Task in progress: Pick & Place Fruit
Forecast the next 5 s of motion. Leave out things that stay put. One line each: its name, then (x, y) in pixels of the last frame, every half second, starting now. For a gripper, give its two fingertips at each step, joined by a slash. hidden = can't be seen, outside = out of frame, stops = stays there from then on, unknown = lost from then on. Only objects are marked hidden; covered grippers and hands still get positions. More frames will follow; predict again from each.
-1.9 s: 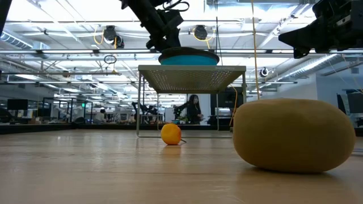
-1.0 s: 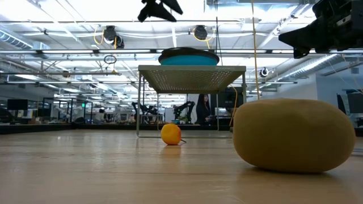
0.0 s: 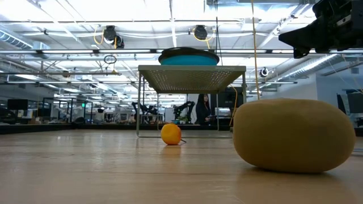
robot's left gripper: outside outside outside (194, 24)/(194, 24) (185, 59)/(185, 59) (184, 81)/(184, 81) (182, 93)/(183, 93) (170, 104)/(192, 96) (162, 113)/(198, 102) (158, 130)/(193, 123) (153, 134)/(187, 130)
robot's right gripper: (280, 38)/(280, 38) (280, 40)/(280, 40) (280, 46)/(280, 46) (281, 48)/(281, 48) (281, 51)/(281, 51) stops

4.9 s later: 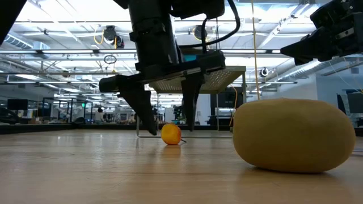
small orange fruit with stem: (171, 134) (171, 134) (171, 134) (172, 120) (172, 107) (172, 67) (169, 14) (167, 4) hidden hidden hidden
robot's left gripper: (153, 134)/(188, 130) (156, 134)/(182, 131) (157, 135)/(181, 132) (159, 147)/(182, 145) (164, 144)/(176, 143) (171, 73)/(183, 67) (168, 17)/(178, 7) (175, 12)/(185, 1) outside outside outside

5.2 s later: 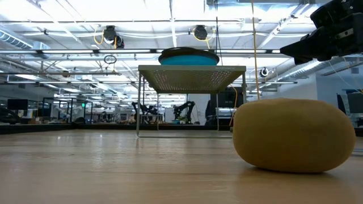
small orange fruit with stem: hidden hidden hidden hidden hidden hidden hidden (206, 23) (197, 37) hidden hidden
robot's left gripper: outside outside outside outside outside outside outside (214, 17)/(221, 13) (199, 40)/(203, 40) (191, 57)/(194, 55) (188, 63)/(191, 61)

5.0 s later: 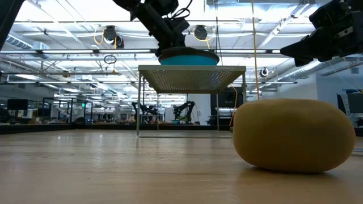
robot's left gripper: (188, 63)/(191, 61) (186, 64)/(190, 62) (186, 64)/(190, 61) (186, 65)/(191, 60) (189, 62)/(196, 54) (186, 36)/(191, 28) outside outside outside outside outside
robot's right gripper: (281, 52)/(281, 52) (281, 52)/(281, 52) (281, 52)/(281, 52) (281, 52)/(281, 52) (281, 52)/(281, 52) (281, 52)/(281, 52) (281, 52)/(281, 52) (281, 52)/(281, 52) (293, 56)/(293, 56) (316, 51)/(316, 51) (315, 48)/(315, 48)

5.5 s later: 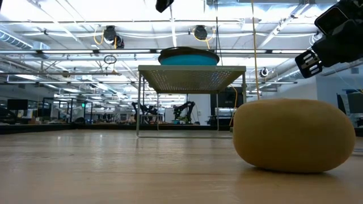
robot's left gripper: outside outside outside outside outside (102, 13)/(102, 13) (93, 25)/(92, 24) (92, 31)/(92, 30) stops
robot's right gripper: (314, 48)/(314, 48) (311, 41)/(311, 41) (310, 45)/(310, 45) (305, 47)/(305, 47) (301, 38)/(301, 38) (291, 28)/(291, 28) (285, 13)/(285, 13) (308, 5)/(308, 5) outside outside outside

